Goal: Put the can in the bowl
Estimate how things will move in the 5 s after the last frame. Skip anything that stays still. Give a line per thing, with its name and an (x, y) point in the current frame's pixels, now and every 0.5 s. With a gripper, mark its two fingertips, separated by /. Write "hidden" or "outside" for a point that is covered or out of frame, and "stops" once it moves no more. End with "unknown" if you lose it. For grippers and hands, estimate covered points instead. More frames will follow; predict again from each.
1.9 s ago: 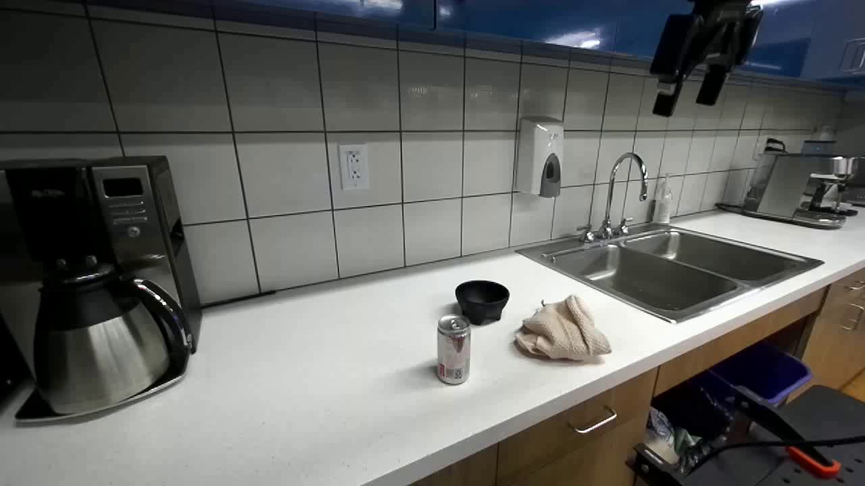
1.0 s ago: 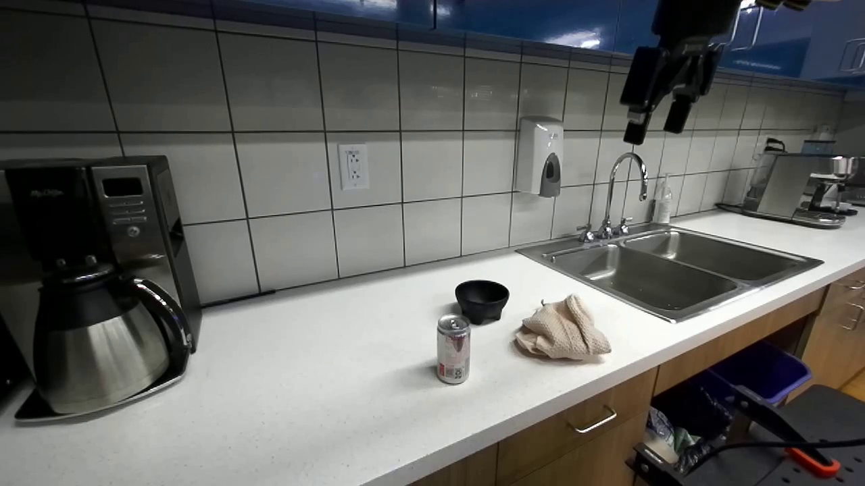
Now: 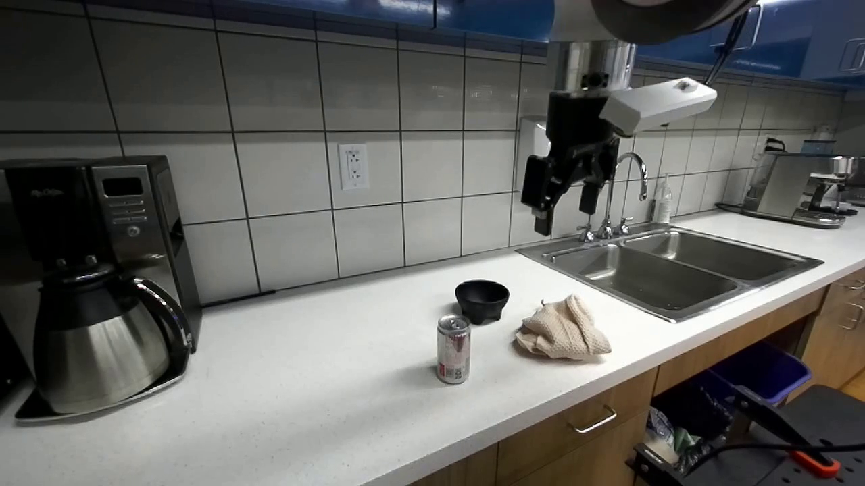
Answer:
gripper: (583, 211)/(545, 231) (553, 256)/(512, 277) (523, 284)/(480, 305) (500, 300)/(457, 321) (490, 311)/(449, 333) (480, 316)/(439, 340) (478, 323)/(438, 348) (478, 325)/(438, 349) (478, 325)/(438, 349) (477, 329)/(436, 352) (477, 335)/(436, 357)

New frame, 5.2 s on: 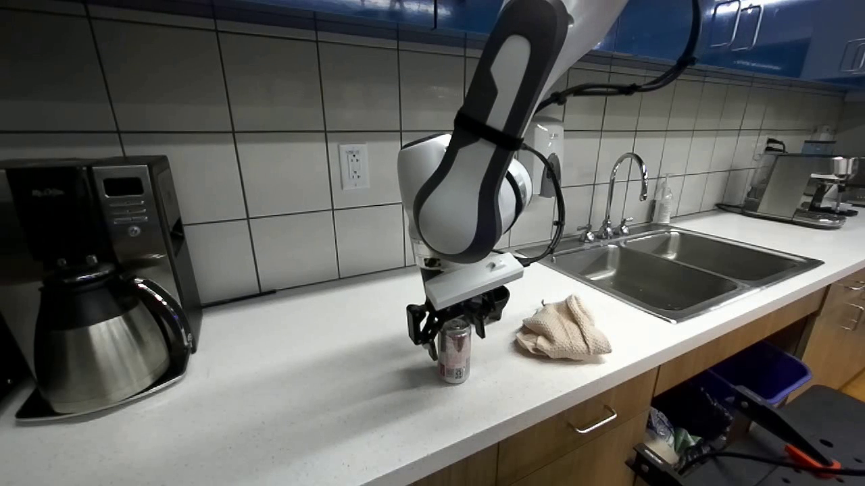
silver soda can: (454, 350) (453, 348) (455, 329) (463, 294) (473, 274) (480, 272) (483, 279) (484, 285) stops
gripper: (477, 335)/(435, 356) (470, 342)/(438, 356) (466, 328)/(436, 337) (480, 290)/(451, 296) (488, 272)/(460, 278) (494, 268)/(468, 274) (499, 278)/(474, 284) (501, 284)/(477, 290) (504, 284)/(474, 291) (505, 279)/(469, 287) (509, 264)/(470, 273)

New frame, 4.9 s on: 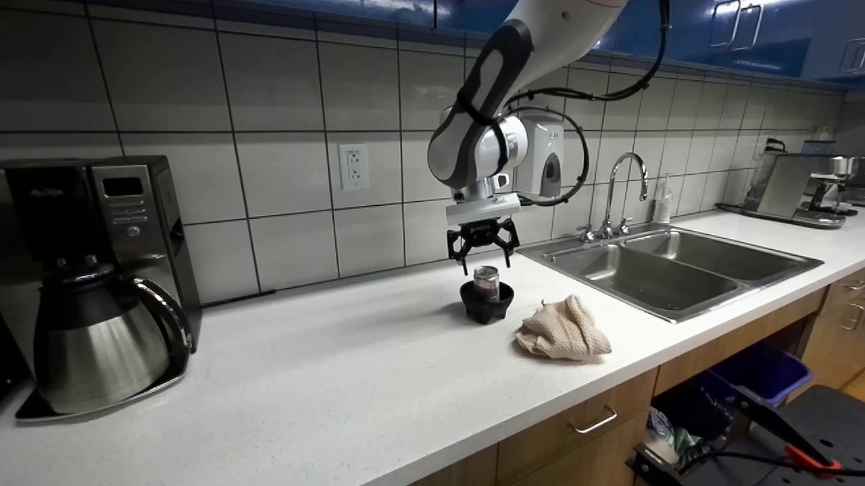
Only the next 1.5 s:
gripper: (507, 266)/(469, 274) (519, 274)/(478, 283) (532, 290)/(489, 302) (547, 294)/(501, 305)

